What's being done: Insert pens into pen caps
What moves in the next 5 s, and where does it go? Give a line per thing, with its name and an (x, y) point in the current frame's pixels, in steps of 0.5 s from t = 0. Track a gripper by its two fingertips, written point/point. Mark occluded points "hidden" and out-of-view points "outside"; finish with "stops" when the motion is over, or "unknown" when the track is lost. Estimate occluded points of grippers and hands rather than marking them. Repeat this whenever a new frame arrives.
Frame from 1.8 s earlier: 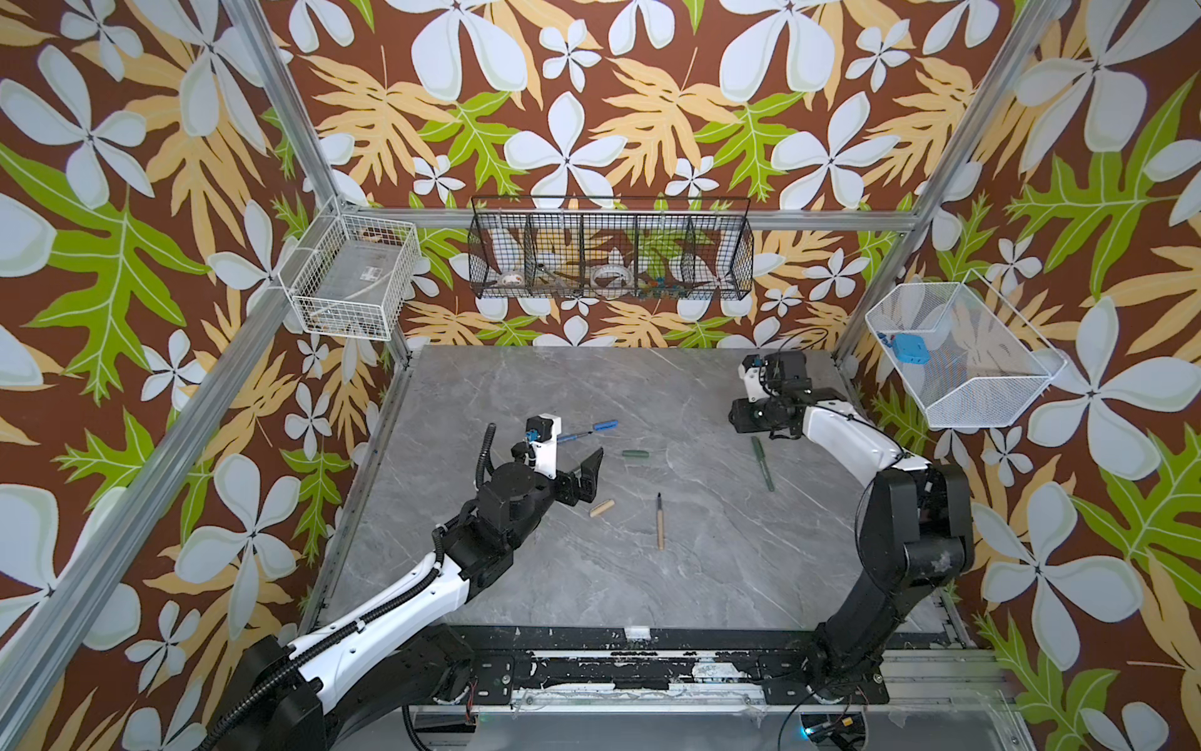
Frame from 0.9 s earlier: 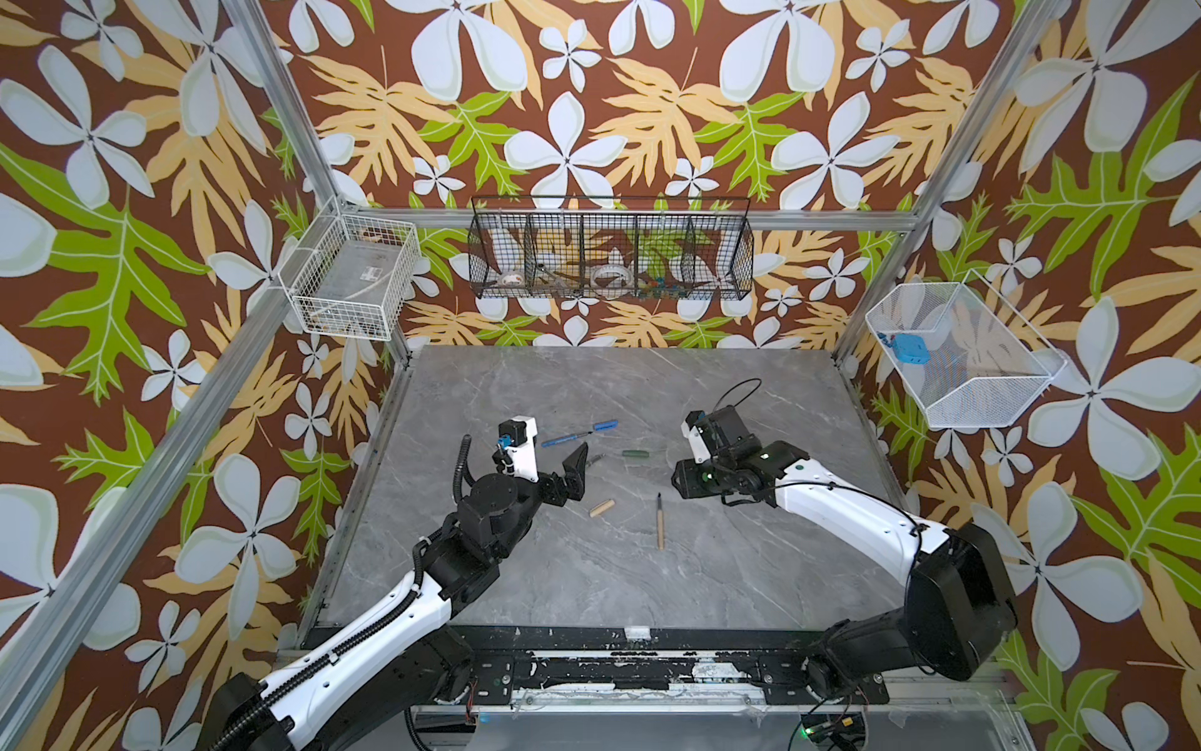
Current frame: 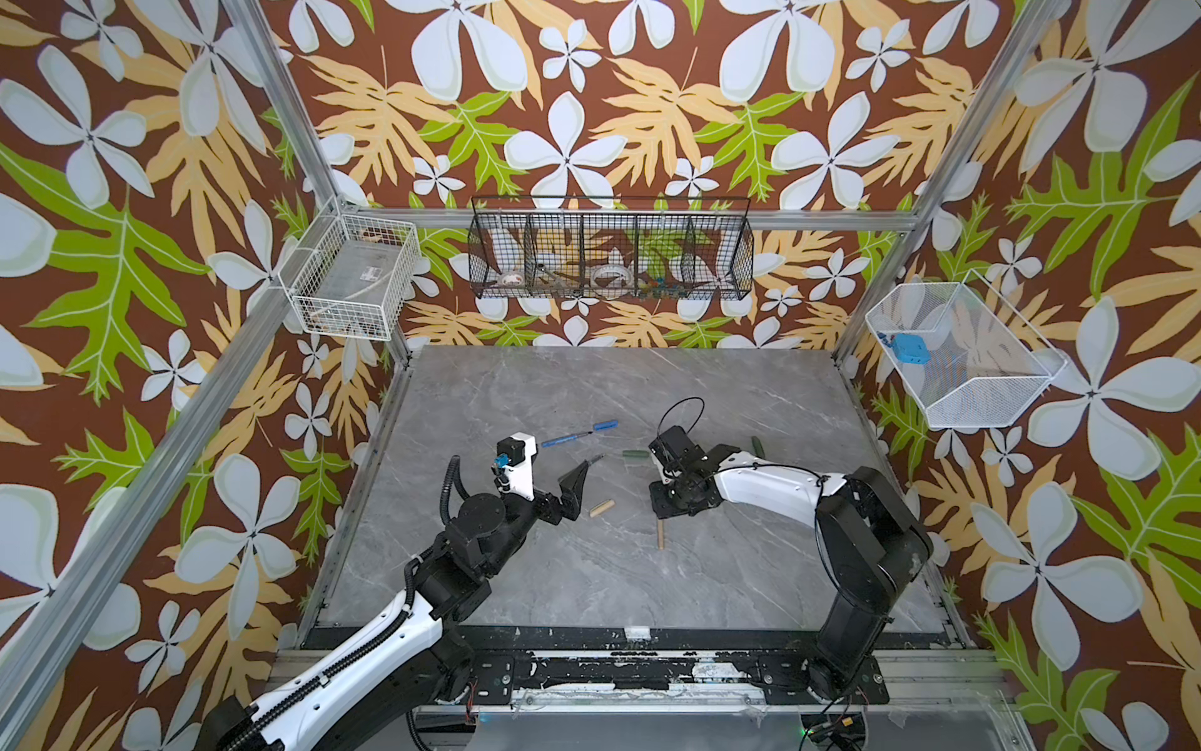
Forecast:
tan pen: (661, 522) (661, 522) (661, 522) (661, 522) (666, 520) (664, 515) (659, 502) (655, 491) (655, 484) stops
robot's left gripper: (538, 449)/(585, 464) (543, 448)/(590, 464) (541, 449)/(588, 466) (549, 453)/(595, 472) (553, 455)/(598, 474) (567, 475)/(608, 494) (611, 501)/(639, 516) (639, 496)/(659, 509) (652, 495)/(666, 504) (657, 499)/(667, 505) (661, 502)/(665, 504)
robot's right gripper: (655, 508)/(671, 504) (652, 507)/(667, 503) (653, 500)/(660, 499) (652, 504)/(661, 502) (656, 506)/(661, 504) (654, 499)/(656, 498) (648, 477)/(649, 477) (650, 470)/(651, 470) (651, 464)/(652, 464) stops

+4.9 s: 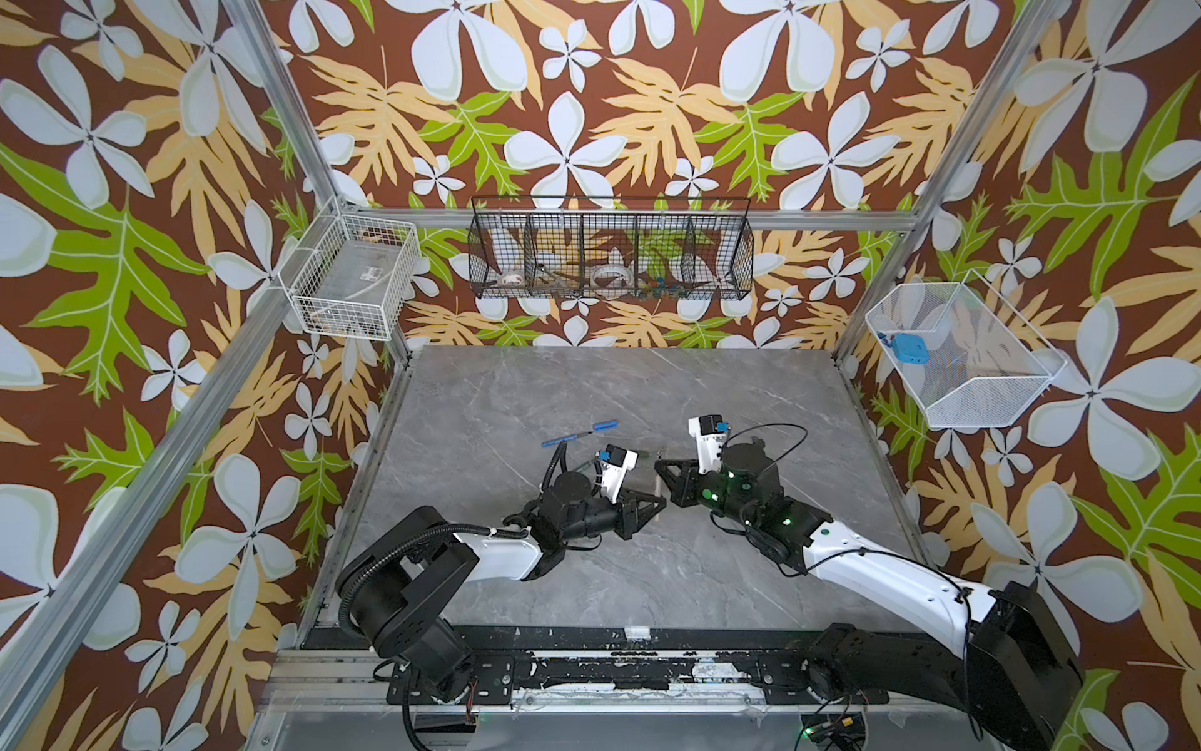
tan pen: (659, 481) (610, 463) (563, 450) (547, 455) stops
robot's left gripper: (662, 502)/(666, 504) (632, 475)/(637, 476) (566, 466)/(572, 467) (551, 474)/(557, 474) stops
robot's right gripper: (656, 464)/(658, 464) (656, 437)/(676, 432) (621, 467)/(639, 457) (581, 494)/(597, 484) (577, 513)/(593, 503) (592, 526)/(607, 514) (595, 517)/(609, 502) (594, 521)/(607, 506) (602, 511)/(615, 500) (609, 517)/(628, 507) (601, 520)/(619, 511)

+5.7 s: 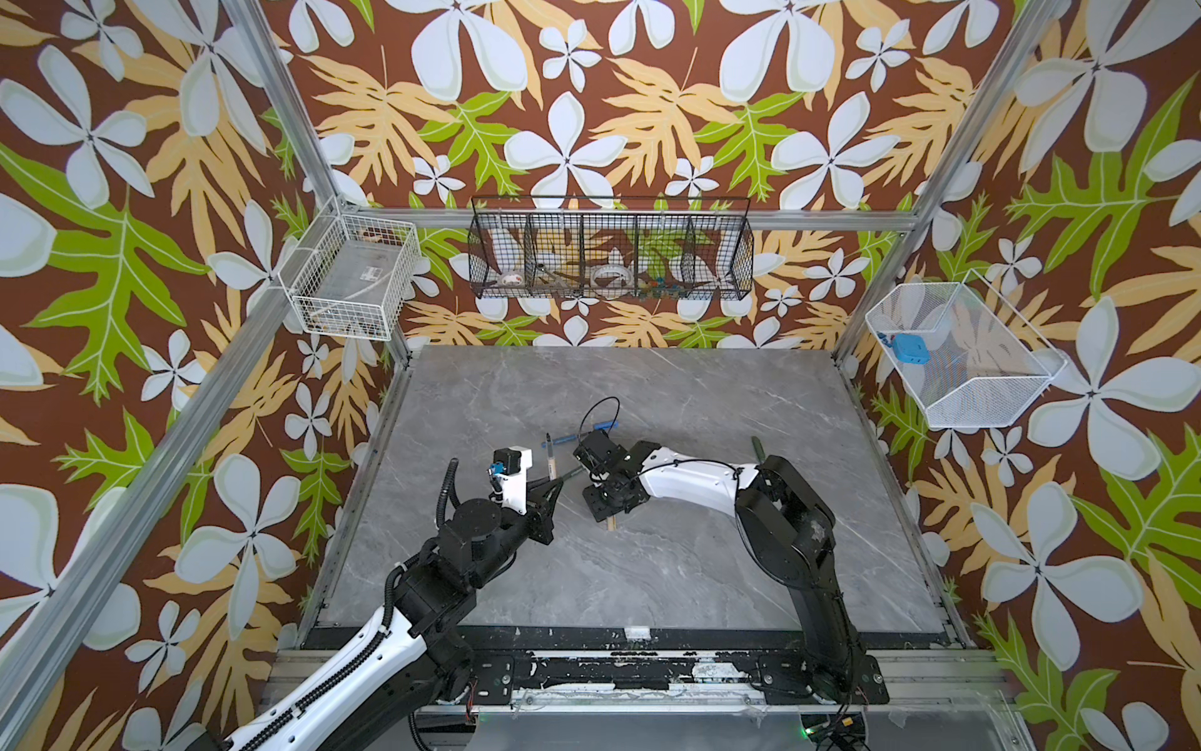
tan pen: (550, 464) (552, 464) (554, 464) (556, 466) (557, 467) (560, 468) (577, 470) (606, 473) (629, 462) (644, 471) (646, 470)
tan pen cap: (610, 516) (610, 516) (610, 516) (614, 516) (619, 517) (625, 520) (631, 522) hidden (664, 443) (668, 419) (663, 422)
robot's left gripper: (555, 479)/(561, 481) (557, 480)/(563, 482) (557, 480)/(562, 481) (559, 482)/(564, 484) (560, 483)/(565, 485) (561, 484)/(567, 486) (573, 485)/(579, 487) (606, 487)/(611, 490) (629, 476)/(633, 480) (644, 486)/(648, 491) (645, 484)/(649, 489)
robot's right gripper: (594, 513)/(613, 504) (593, 513)/(612, 504) (593, 509)/(611, 500) (610, 520)/(628, 512) (604, 519)/(618, 513) (607, 518)/(616, 513) (633, 510)/(636, 508) (645, 466)/(648, 465) (662, 425)/(664, 424) (668, 404)/(670, 402) (662, 402)/(664, 400)

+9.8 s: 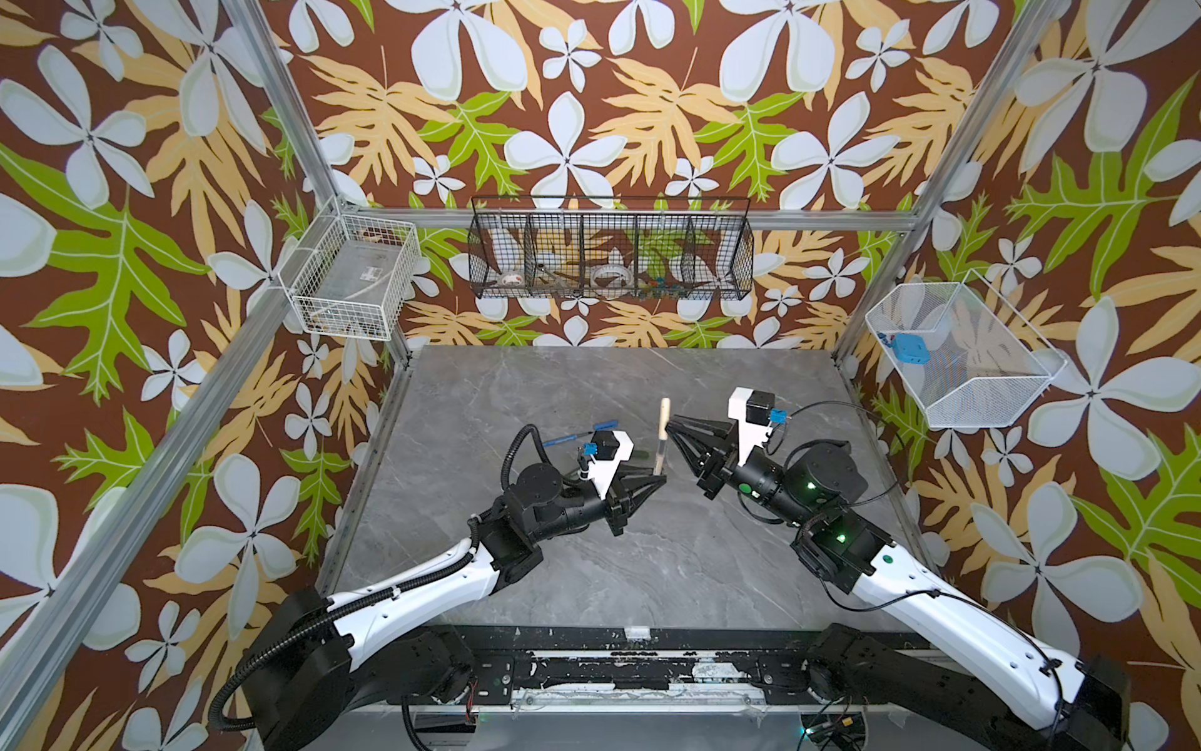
robot's right gripper: (668, 424)/(672, 419) (677, 437)/(684, 428) (683, 429)/(700, 408) (665, 416)/(682, 394) (657, 418)/(671, 403) (654, 413)/(666, 400) (654, 411)/(661, 403) (661, 418)/(664, 415) (661, 422)/(663, 419) (663, 437)/(673, 422) (662, 425)/(672, 409)

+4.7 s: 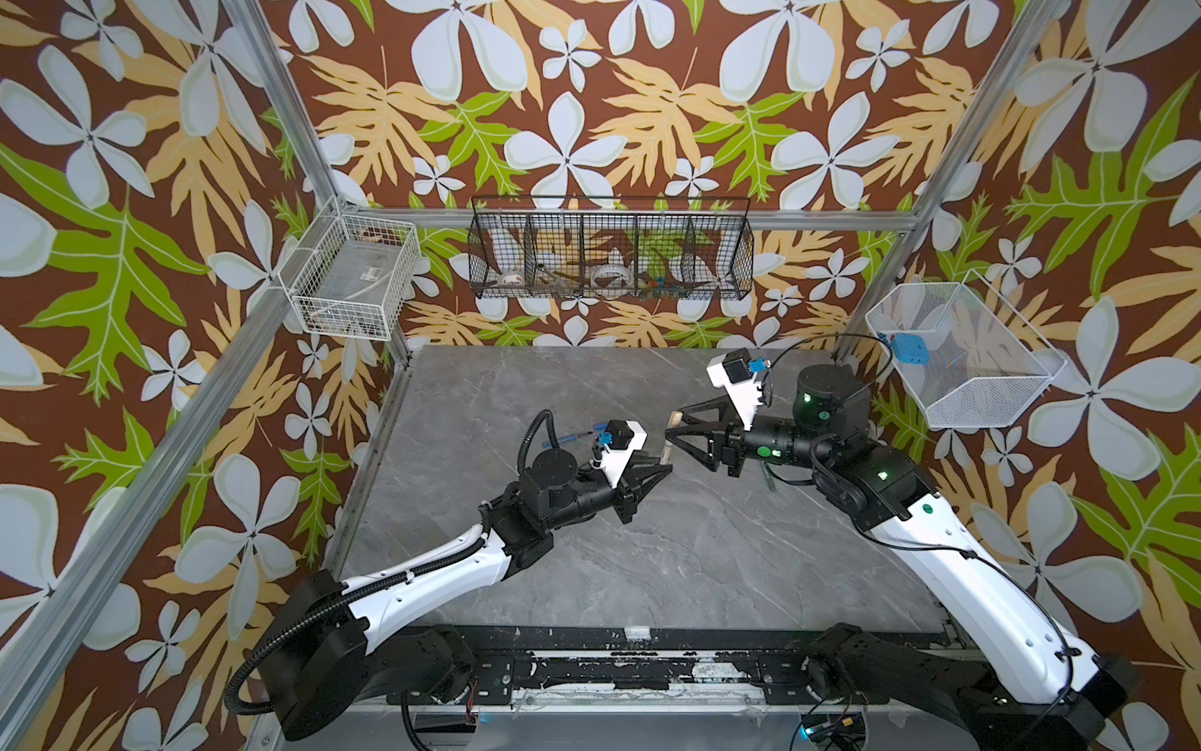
robot's left gripper: (667, 463)/(671, 468) (665, 464)/(669, 469) (668, 453)/(672, 457) (674, 439)/(678, 444) (665, 455)/(669, 460) (645, 474)/(649, 479) (673, 453)/(676, 457) stops
robot's right gripper: (666, 432)/(677, 415) (662, 420)/(669, 409) (663, 410)/(663, 409) (669, 404)/(670, 403) (667, 420)/(668, 419) (659, 441)/(660, 440) (676, 410)/(677, 409) (682, 417)/(696, 403) (672, 422)/(685, 408) (665, 423)/(674, 413) (667, 418)/(668, 417)

